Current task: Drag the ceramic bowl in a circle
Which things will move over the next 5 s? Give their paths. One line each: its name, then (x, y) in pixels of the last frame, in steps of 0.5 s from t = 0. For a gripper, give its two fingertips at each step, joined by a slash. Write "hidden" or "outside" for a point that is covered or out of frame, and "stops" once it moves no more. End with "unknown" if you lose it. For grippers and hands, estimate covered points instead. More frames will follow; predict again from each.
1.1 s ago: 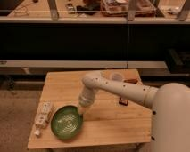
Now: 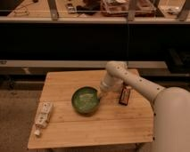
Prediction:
green ceramic bowl: (86, 100) (99, 104) (103, 117) (96, 128) (81, 131) (74, 123) (70, 112) (82, 103) (97, 104) (105, 109) (104, 119)
robot's right gripper: (98, 99)/(97, 99) (113, 101)/(112, 101) (118, 113)/(117, 113) (110, 122)/(109, 123) (94, 123)/(93, 124) (83, 117)/(82, 117) (84, 108)/(83, 108) (95, 101)/(94, 101) (110, 103)/(109, 103) (118, 105)/(117, 106) (119, 113)/(118, 114)

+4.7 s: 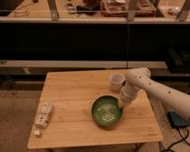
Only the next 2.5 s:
green ceramic bowl: (107, 111) (102, 125) (89, 128) (75, 132) (73, 120) (72, 111)
robot's right gripper: (120, 108)/(119, 108) (115, 118)/(114, 118) (104, 122)/(103, 123) (88, 121)/(88, 122) (83, 115)/(81, 115) (87, 106)/(86, 106)

